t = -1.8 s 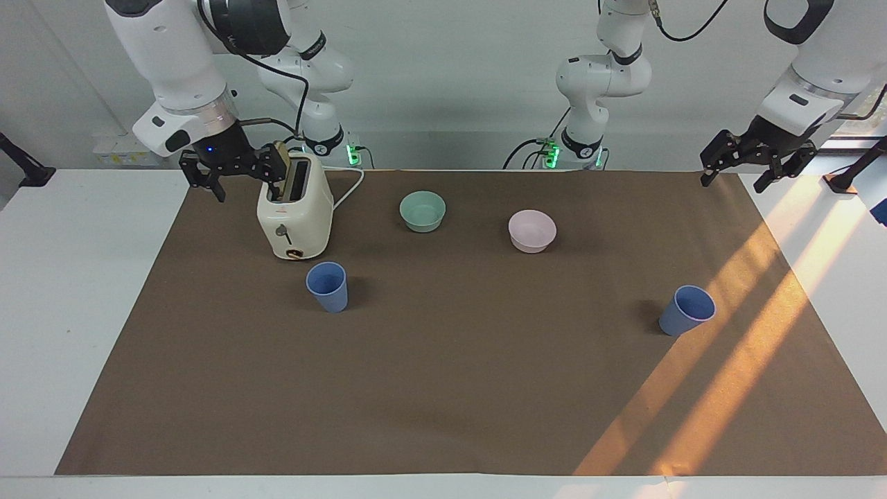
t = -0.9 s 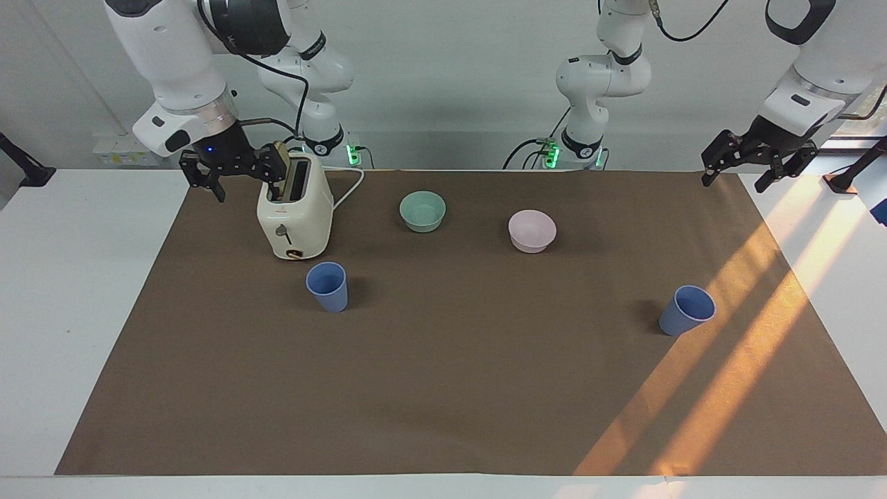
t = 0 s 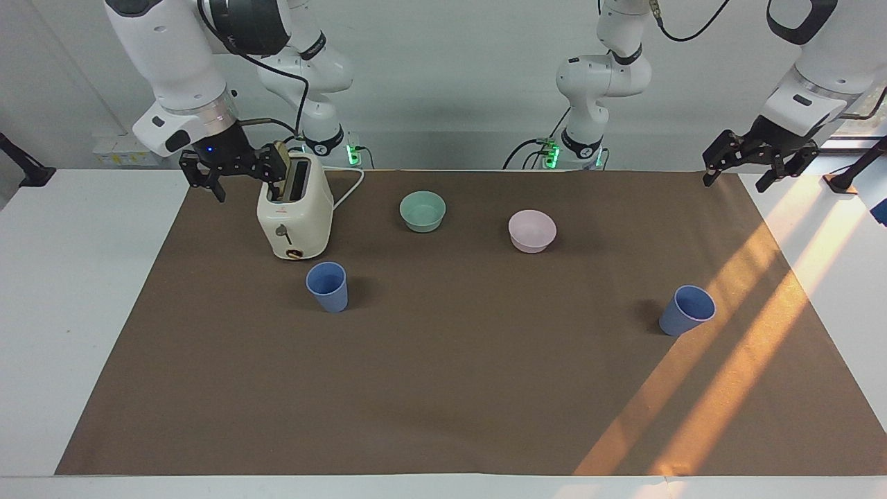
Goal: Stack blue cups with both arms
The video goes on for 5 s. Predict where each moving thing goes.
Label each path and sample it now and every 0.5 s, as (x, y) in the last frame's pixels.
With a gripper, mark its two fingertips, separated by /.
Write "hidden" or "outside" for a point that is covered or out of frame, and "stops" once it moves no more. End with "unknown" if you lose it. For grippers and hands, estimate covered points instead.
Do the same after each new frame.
robot's left gripper: (710, 183)/(759, 188) (710, 183)/(759, 188) (708, 184)/(758, 189) (709, 185)/(759, 190) (714, 185)/(763, 189) (717, 184)/(766, 189) (724, 191)/(775, 195) (730, 234)/(780, 238) (718, 286)/(763, 292) (709, 307)/(751, 314) (697, 308)/(732, 315)

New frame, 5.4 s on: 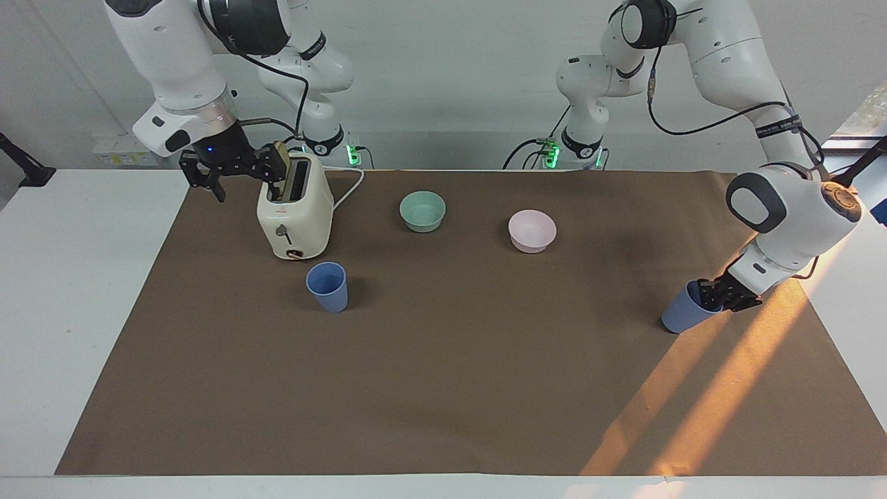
blue cup: (689, 308) (673, 303) (599, 289) (501, 273) (476, 274) stops
robot's left gripper: (703, 313)/(709, 314) (699, 310)/(701, 310) (597, 298)/(599, 299) (506, 276)/(507, 276) (483, 276)/(496, 277) (479, 271)/(516, 274) (562, 258)/(603, 261) (652, 231)/(697, 236) (698, 201)/(746, 205) (702, 189)/(751, 194) (701, 186)/(749, 191)
robot's right gripper: (225, 198)/(275, 194) (216, 198)/(266, 195) (205, 197)/(255, 196) (206, 197)/(256, 196) (207, 197)/(257, 196) (207, 197)/(257, 196) (210, 203)/(260, 201) (252, 249)/(299, 244) (275, 283)/(317, 277) (282, 289)/(322, 283) (297, 289)/(313, 287)

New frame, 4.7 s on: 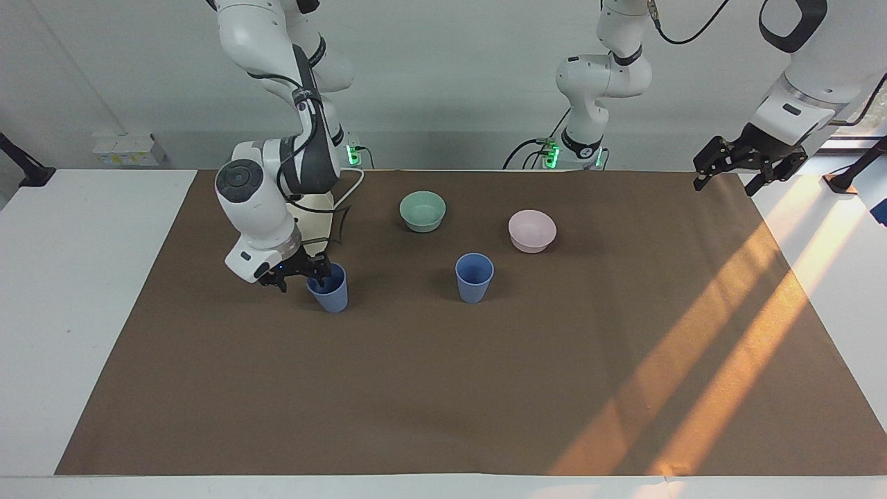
blue cup: (327, 286) (333, 284) (352, 265) (414, 240) (466, 239) (484, 249) (482, 253) (476, 265) stops
robot's right gripper: (286, 289)/(321, 284) (305, 288)/(309, 287) (320, 264)/(323, 263) (401, 232)/(404, 231) (441, 232)/(444, 231) (468, 245)/(470, 245) (461, 248)/(463, 248) (460, 249)/(462, 249) (441, 250)/(472, 249) (374, 239)/(421, 235) (282, 204)/(334, 200)

